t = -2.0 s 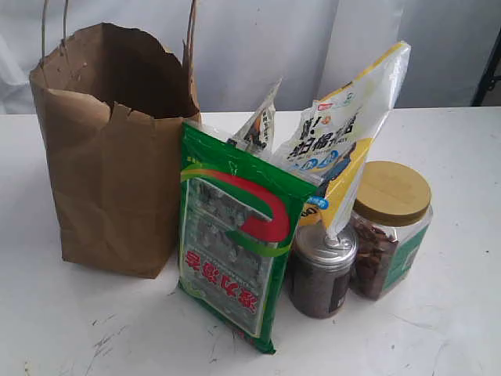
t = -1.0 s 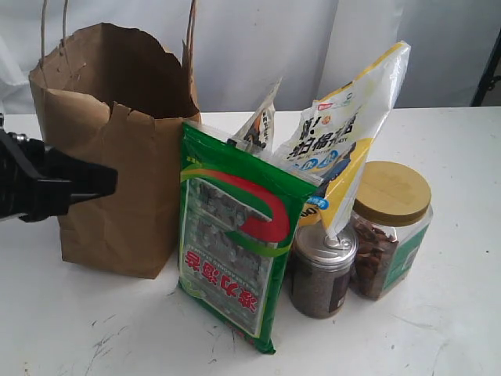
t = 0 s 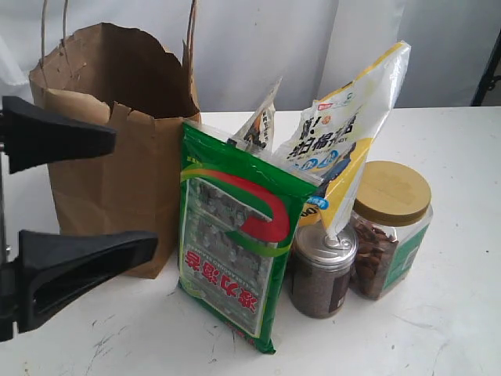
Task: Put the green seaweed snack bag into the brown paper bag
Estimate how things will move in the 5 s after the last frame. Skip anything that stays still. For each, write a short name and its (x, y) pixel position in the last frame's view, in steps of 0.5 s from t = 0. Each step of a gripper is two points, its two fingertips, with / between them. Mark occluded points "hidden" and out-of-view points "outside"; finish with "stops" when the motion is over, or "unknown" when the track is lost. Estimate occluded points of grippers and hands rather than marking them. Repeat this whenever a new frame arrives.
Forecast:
green seaweed snack bag: (237, 233) (237, 233) (237, 233) (237, 233) (237, 233) (238, 235) (238, 239) (240, 240) (240, 231) (213, 208) (165, 164)
black robot gripper: (157, 244)/(115, 140) (124, 204)/(98, 77) (156, 184)/(168, 73) (190, 173)/(222, 72) (214, 197)/(249, 108) (223, 223)/(256, 138) (236, 227)/(257, 170) (251, 202)/(252, 188) (251, 185)/(248, 178) (220, 161)/(218, 153) (167, 116)/(165, 108)

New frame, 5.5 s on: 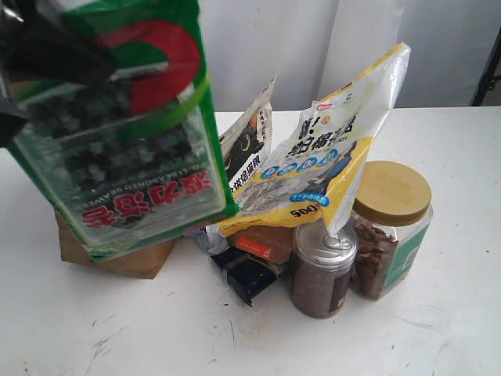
green seaweed snack bag: (117, 121) (59, 55) (28, 2) (93, 3) (88, 22) (78, 90) (90, 129) (106, 184) stops
brown paper bag: (114, 153) (114, 153) (114, 153) (112, 153) (113, 154) (104, 163) (88, 193) (97, 180) stops
black robot gripper: (114, 70)/(112, 63) outside outside outside outside (114, 33)/(111, 25) (117, 64)/(115, 55) (120, 102)/(112, 69) outside outside outside

